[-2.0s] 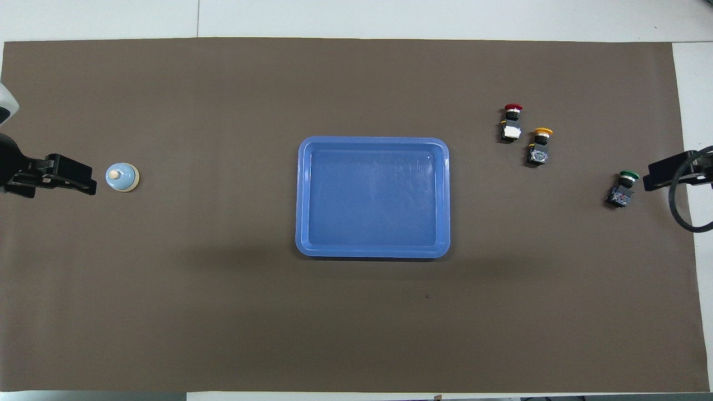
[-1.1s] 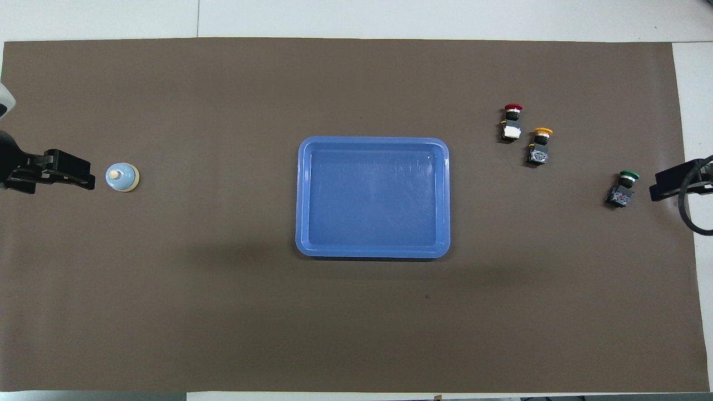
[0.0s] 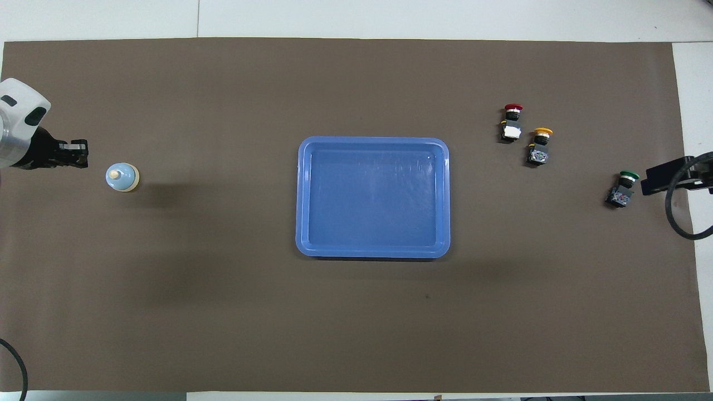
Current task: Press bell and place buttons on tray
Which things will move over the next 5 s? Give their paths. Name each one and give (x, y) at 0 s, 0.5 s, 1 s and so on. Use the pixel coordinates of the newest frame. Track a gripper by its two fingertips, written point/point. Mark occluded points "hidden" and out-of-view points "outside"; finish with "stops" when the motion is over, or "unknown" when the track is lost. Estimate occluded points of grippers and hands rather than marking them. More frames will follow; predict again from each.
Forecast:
robot's left gripper: (83, 161)/(82, 161) (95, 166)/(94, 166) (112, 177)/(112, 177) (106, 176)/(99, 177) (68, 191)/(16, 196) (60, 211)/(2, 215) (60, 217)/(2, 220) (69, 213)/(9, 214) (79, 204)/(21, 205) (80, 180)/(23, 182) (81, 179)/(23, 181)
robot's right gripper: (711, 185)/(648, 187) (711, 185)/(648, 187) (709, 185)/(646, 187) (700, 177)/(637, 180) (637, 148)/(582, 154) (560, 124)/(515, 131) (539, 117)/(498, 124) (534, 115)/(493, 123) (528, 116)/(489, 125) (524, 120)/(488, 129) (512, 128)/(495, 133)

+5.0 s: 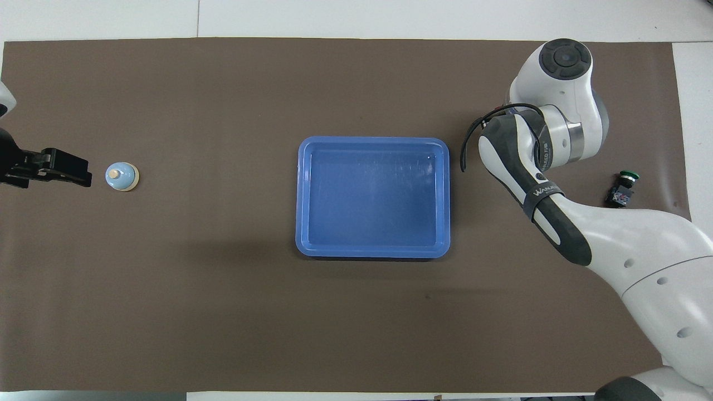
robot's right gripper: (512, 128)/(495, 133) (510, 128)/(492, 132) (434, 153)/(415, 153) (416, 183)/(398, 183) (420, 191)/(398, 191) (456, 180)/(412, 179) (580, 139)/(532, 140) (590, 140)/(547, 140) (565, 136)/(525, 137) (559, 141)/(520, 143) (544, 144)/(526, 145)

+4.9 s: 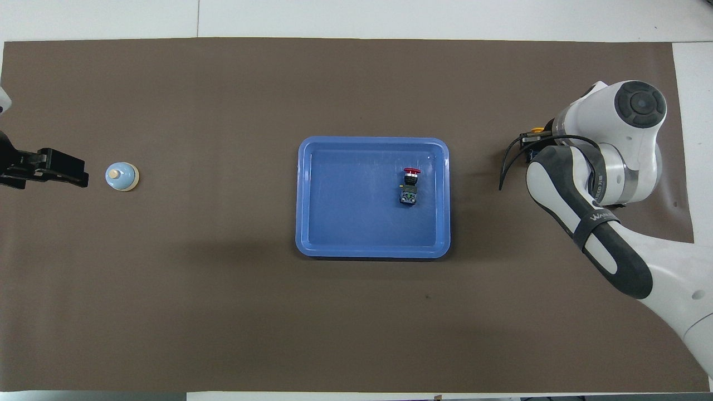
yellow-capped push button: (537, 146) hidden hidden hidden hidden hidden hidden (375, 190) stops
robot's right gripper: (546, 143)/(524, 145) (541, 139)/(524, 140) (464, 141)/(445, 142) (386, 172)/(369, 173) (381, 184)/(365, 186) (395, 192)/(365, 195) (514, 149)/(465, 148) (676, 140)/(625, 138) (673, 174)/(629, 167) (655, 182)/(612, 176) (646, 186)/(605, 180)

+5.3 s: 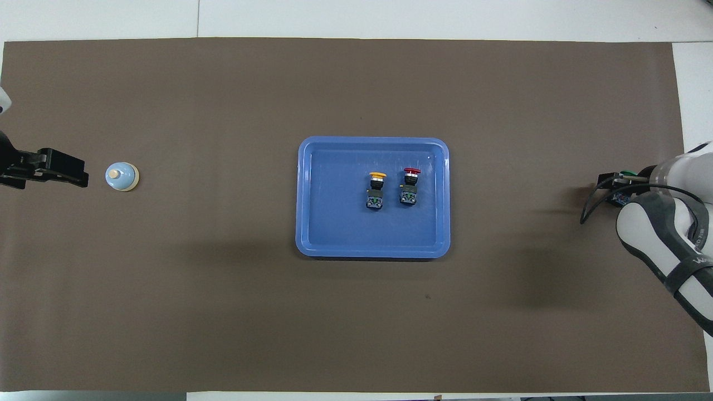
green-capped push button: (623, 189) (616, 187) hidden hidden hidden hidden (336, 197) stops
robot's right gripper: (639, 189)/(602, 183) (625, 188)/(606, 185) (579, 152)/(557, 150) (449, 167)/(427, 167) (363, 187)/(344, 189) (346, 194)/(329, 197) (376, 178)/(333, 180) (516, 135)/(464, 135) (629, 129)/(574, 133) outside/(654, 193) (698, 188)/(636, 192)

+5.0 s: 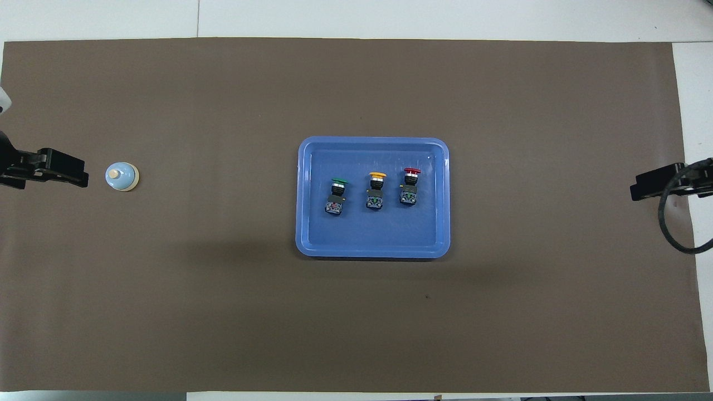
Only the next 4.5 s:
robot's left gripper: (78, 179)/(20, 182) (78, 179)/(20, 182) (78, 179)/(20, 182) (74, 173)/(41, 175) (94, 162)/(94, 162) (114, 165)/(113, 165) (94, 154)/(77, 156) (81, 190)/(27, 195) (86, 196)/(31, 201) (81, 198)/(26, 203)

